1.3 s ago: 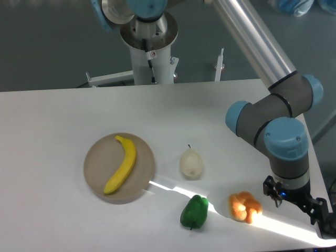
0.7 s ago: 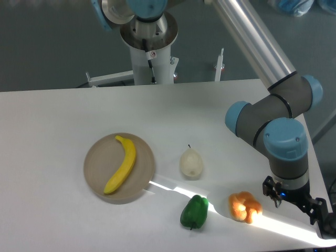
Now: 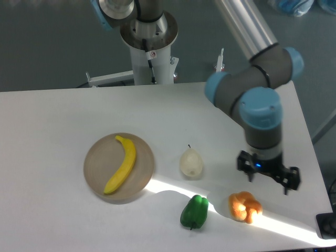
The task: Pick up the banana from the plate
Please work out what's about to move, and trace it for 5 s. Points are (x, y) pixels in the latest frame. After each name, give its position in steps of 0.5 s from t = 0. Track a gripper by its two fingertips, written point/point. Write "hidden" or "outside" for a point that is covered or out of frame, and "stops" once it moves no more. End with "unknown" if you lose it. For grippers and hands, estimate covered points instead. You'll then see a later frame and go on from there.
yellow banana: (124, 165) (124, 165) (124, 165) (124, 165) (124, 165) (124, 165) (124, 166) (124, 166) (124, 165) (146, 159) (181, 153)
gripper: (287, 190)/(254, 179) (224, 170)/(193, 162) (165, 162)/(137, 155) (142, 164)/(115, 157) (139, 168)/(114, 160) (137, 168)/(117, 162) (133, 168)/(121, 164) (131, 168)/(122, 165) (131, 168)/(124, 165) (137, 164)/(129, 162) (190, 154)/(183, 151)

